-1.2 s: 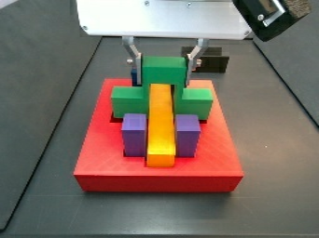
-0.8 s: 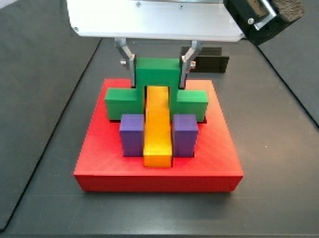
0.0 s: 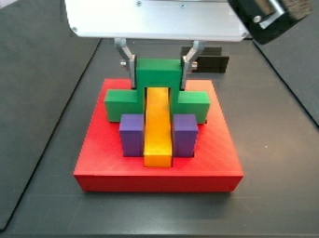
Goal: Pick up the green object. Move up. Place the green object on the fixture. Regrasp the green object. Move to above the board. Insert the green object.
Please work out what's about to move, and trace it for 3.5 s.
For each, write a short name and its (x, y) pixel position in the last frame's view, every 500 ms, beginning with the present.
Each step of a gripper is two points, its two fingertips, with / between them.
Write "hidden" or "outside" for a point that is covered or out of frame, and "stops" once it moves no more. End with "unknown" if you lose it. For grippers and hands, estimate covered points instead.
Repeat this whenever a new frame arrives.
green arch block: (158, 93) (159, 93) (162, 92) (162, 92) (162, 93) (160, 94) (159, 99) (160, 104)
gripper: (171, 84)/(146, 83) (172, 85)/(147, 84) (176, 82)/(151, 82) (175, 83)/(150, 83) (175, 84)/(150, 83) (171, 86)/(146, 85) (172, 95)/(148, 95) (171, 107)/(148, 106)

